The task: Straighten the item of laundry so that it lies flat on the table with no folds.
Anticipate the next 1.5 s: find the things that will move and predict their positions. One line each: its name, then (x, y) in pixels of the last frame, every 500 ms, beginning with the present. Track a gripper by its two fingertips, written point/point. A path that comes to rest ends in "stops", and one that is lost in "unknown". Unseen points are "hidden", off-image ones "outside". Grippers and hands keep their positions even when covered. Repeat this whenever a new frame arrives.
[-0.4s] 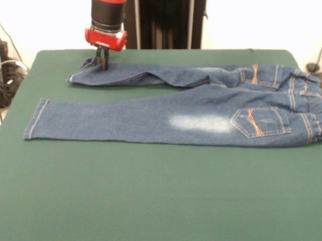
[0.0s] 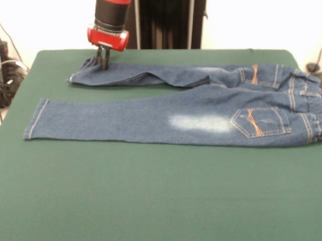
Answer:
blue jeans: (189, 105) (188, 105) (185, 105) (182, 106)
gripper: (102, 68)/(102, 68) (100, 67)/(100, 67) (90, 68)/(90, 68) (83, 70)/(83, 70)

